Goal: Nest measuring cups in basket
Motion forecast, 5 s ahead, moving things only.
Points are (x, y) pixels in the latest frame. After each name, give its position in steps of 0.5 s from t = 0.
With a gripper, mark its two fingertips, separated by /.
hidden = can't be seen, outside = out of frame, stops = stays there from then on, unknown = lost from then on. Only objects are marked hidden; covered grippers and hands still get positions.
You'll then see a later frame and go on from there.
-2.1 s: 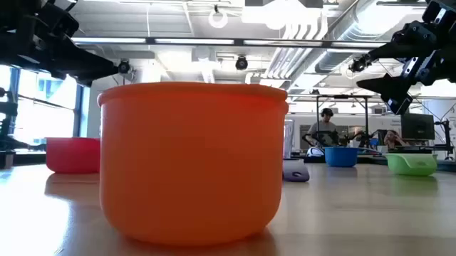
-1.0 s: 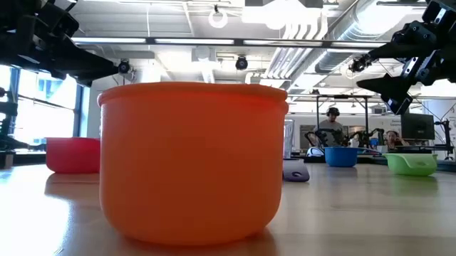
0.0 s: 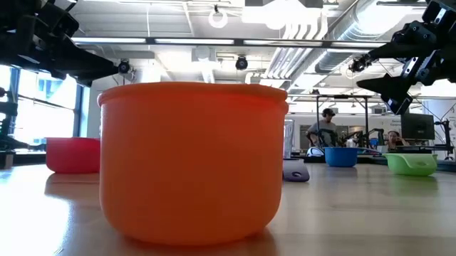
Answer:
robot's left gripper: (118, 70)/(113, 66) (118, 70)/(113, 66) (118, 70)/(113, 66) (118, 70)/(113, 64) (117, 72)/(114, 63) (119, 74)/(118, 64) (121, 31)/(118, 19) (121, 7)/outside (130, 31)/(129, 23) (131, 35)/(130, 27) (130, 39)/(129, 30)
robot's right gripper: (368, 58)/(357, 85) (368, 58)/(357, 85) (368, 58)/(357, 85) (356, 47)/(351, 76) (351, 42)/(348, 71) outside/(352, 27) outside outside outside outside/(277, 29) (262, 31)/(317, 80)

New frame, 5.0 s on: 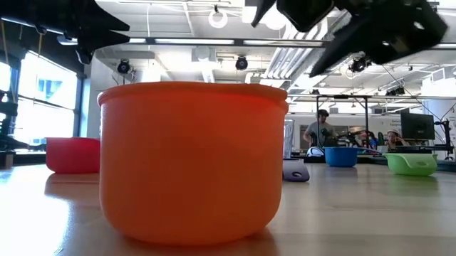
orange measuring cup: (192, 161) (192, 161) (198, 154) (205, 147) (212, 140) (221, 107) (230, 75) (238, 105) (247, 136) (251, 155) (249, 156)
robot's left gripper: (130, 39)/(129, 30) (129, 43)/(129, 34) (129, 44)/(128, 36) (128, 45)/(128, 37) stops
robot's right gripper: (262, 31)/(317, 80) (251, 77)/(320, 130) (225, 121)/(297, 172) (246, 138)/(297, 166) (271, 151)/(273, 152) (255, 91)/(256, 92) (244, 89)/(244, 89) (247, 104)/(248, 104) (259, 141)/(260, 141) (261, 147)/(262, 148) (261, 146)/(264, 149)

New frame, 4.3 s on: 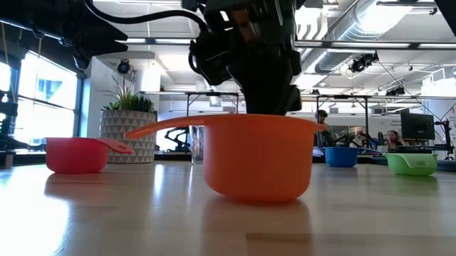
red measuring cup: (81, 154) (81, 154) (81, 154) (81, 154) (81, 154) (81, 154) (81, 154) (81, 154) (81, 154) (82, 153) (127, 102)
robot's left gripper: (128, 48)/(128, 39) (128, 48)/(128, 39) (128, 48)/(128, 39) (127, 45)/(125, 36) (122, 34)/(121, 24) (107, 58)/(103, 50) (80, 91)/(69, 86) (77, 124)/(66, 122) (76, 148)/(65, 150) (69, 156)/(68, 156) (101, 125)/(101, 125)
robot's right gripper: (262, 147)/(262, 147) (261, 147)/(263, 148) (258, 143)/(266, 150) (242, 100)/(254, 113) (224, 87)/(236, 98) (220, 49)/(229, 60) (231, 28)/(238, 38) (233, 28)/(240, 39) stops

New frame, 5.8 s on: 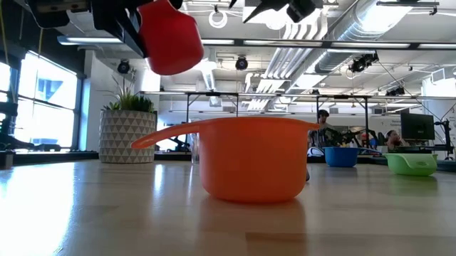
red measuring cup: (170, 39) (166, 64) (159, 103) (161, 141) (163, 148) (164, 156) stops
robot's left gripper: (151, 56)/(151, 56) (145, 53)/(145, 53) (136, 119)/(136, 119) (139, 144)/(139, 144) (143, 148)/(140, 148) (149, 144)/(136, 146) (132, 110)/(118, 111) (127, 53)/(116, 51) (123, 32)/(119, 25) (121, 24)/(118, 16) (120, 24)/(118, 16)
robot's right gripper: (230, 8)/(243, 20) (217, 14)/(233, 27) (216, 8)/(232, 22) (212, 6)/(228, 20) (212, 4)/(229, 19) (212, 4)/(228, 19) (212, 22)/(227, 35) (211, 37)/(219, 49) (182, 8)/(187, 17) (163, 26)/(167, 34) (152, 67)/(155, 73)

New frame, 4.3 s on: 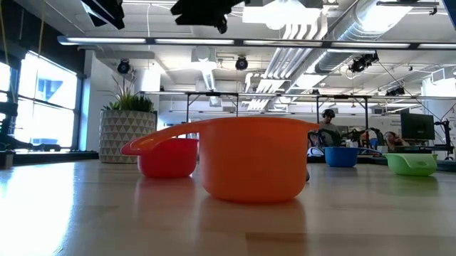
red measuring cup: (164, 156) (164, 156) (164, 156) (164, 156) (164, 156) (165, 155) (168, 145) (169, 129) (167, 126) (187, 52) (261, 20)
robot's left gripper: (122, 27)/(119, 19) (120, 24)/(118, 16) (121, 24)/(118, 16) (123, 25)/(121, 17) (125, 27)/(123, 19) (125, 27)/(123, 20) (125, 27)/(123, 20) (125, 17)/(122, 10) (119, 0)/outside stops
robot's right gripper: (170, 14)/(174, 23) (154, 48)/(158, 56) (152, 98)/(155, 103) (156, 136)/(158, 138) (168, 148)/(168, 148) (170, 148)/(170, 148) (179, 138)/(180, 138) (191, 109)/(192, 109) (191, 103)/(191, 103) (219, 35)/(219, 35) outside

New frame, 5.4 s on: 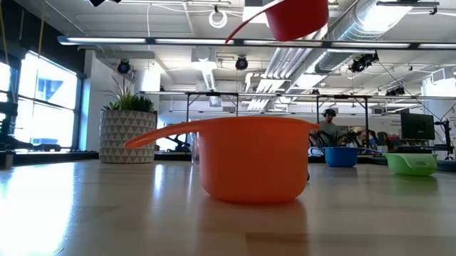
red measuring cup: (293, 16) (294, 9) (269, 14) (272, 22) (278, 28) (286, 29) (279, 12) (285, 9) (302, 25) (322, 46) (338, 68)
robot's left gripper: outside outside outside (122, 0)/outside (124, 2)/outside (124, 2)/outside outside outside stops
robot's right gripper: outside outside outside (283, 5)/(283, 5) (298, 11)/(298, 11) (299, 8)/(299, 8) outside outside (308, 5)/(308, 5) (326, 12)/(326, 12) (331, 46)/(331, 46)

